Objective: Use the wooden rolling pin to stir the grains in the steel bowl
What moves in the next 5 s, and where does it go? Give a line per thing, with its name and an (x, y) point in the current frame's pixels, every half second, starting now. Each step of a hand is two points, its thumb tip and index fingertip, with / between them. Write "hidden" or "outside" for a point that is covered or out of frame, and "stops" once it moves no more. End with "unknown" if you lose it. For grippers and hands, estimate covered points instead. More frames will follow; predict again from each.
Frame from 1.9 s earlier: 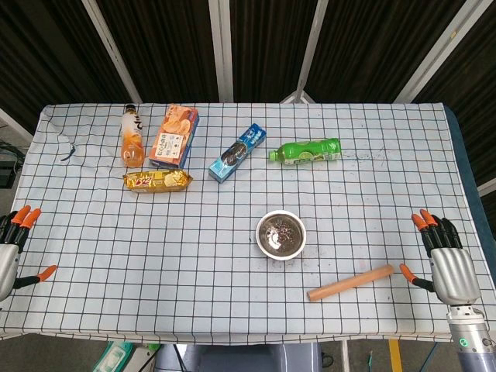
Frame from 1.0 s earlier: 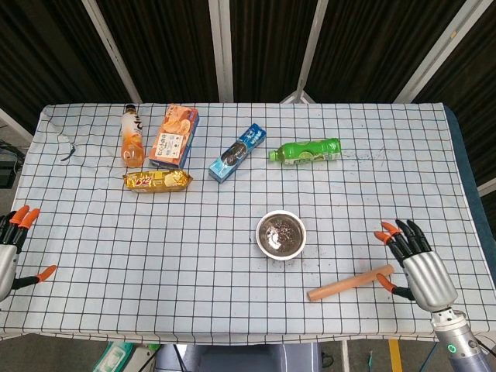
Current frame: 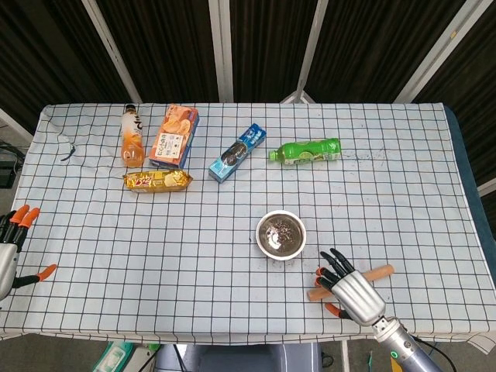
wooden rolling pin: (350, 283) (350, 283) (350, 283) (351, 284) (352, 286) (353, 285) (355, 288) (354, 287) (355, 281) (360, 265) (366, 244)
right robot hand: (325, 305)/(315, 284) (320, 303)/(311, 284) (318, 301)/(310, 283) (316, 304)/(314, 291) (316, 303)/(314, 291) (315, 300)/(315, 289) (316, 299)/(316, 288) (316, 296)/(316, 285) (319, 284)/(322, 273) (335, 258)/(340, 247) (354, 231)/(363, 219)

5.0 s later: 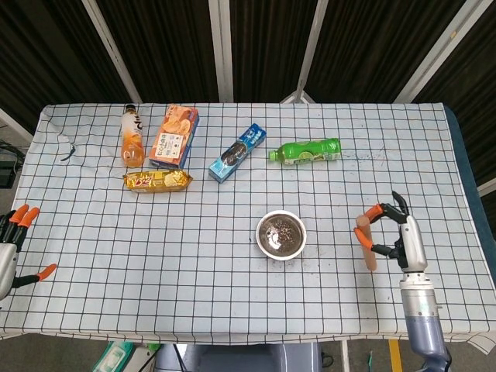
wooden rolling pin: (367, 243) (355, 217) (333, 207) (307, 214) (293, 217) (285, 222) (284, 223) (285, 221) (286, 218) (289, 214) (292, 216)
right robot hand: (355, 229)/(364, 217) (355, 205)/(366, 193) (336, 195)/(347, 183) (307, 203)/(317, 190) (292, 205)/(302, 193) (282, 210)/(291, 199) (280, 208)/(291, 197) (280, 205)/(291, 194) (281, 201)/(293, 190) (286, 198)/(298, 187) (289, 200)/(302, 190)

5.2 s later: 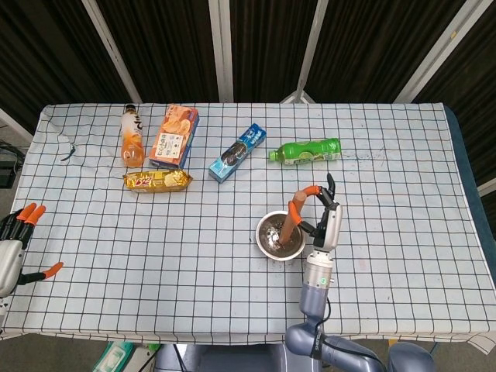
wooden rolling pin: (292, 218) (295, 216) (291, 221) (290, 223) (299, 214) (321, 201) (362, 207) (382, 239) (376, 250) (370, 247) (356, 244)
right robot hand: (290, 202)/(303, 191) (292, 202)/(305, 191) (288, 207)/(300, 196) (286, 209)/(298, 198) (294, 199)/(308, 188) (312, 188)/(327, 176) (343, 202)/(354, 189) (354, 237)/(359, 228) (343, 249)/(348, 244) (338, 254)/(336, 236) (339, 266)/(324, 224)

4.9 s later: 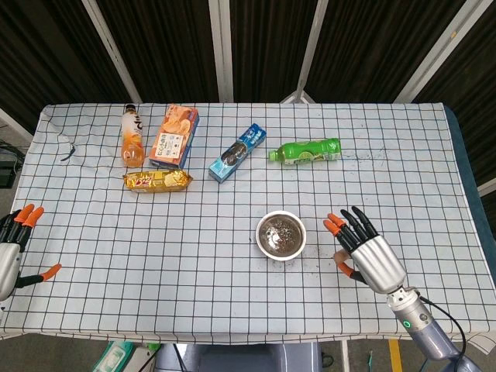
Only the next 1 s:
wooden rolling pin: (363, 245) (325, 239) (324, 237)
right robot hand: (338, 263)/(324, 222) (342, 274)/(325, 235) (380, 260)/(378, 215)

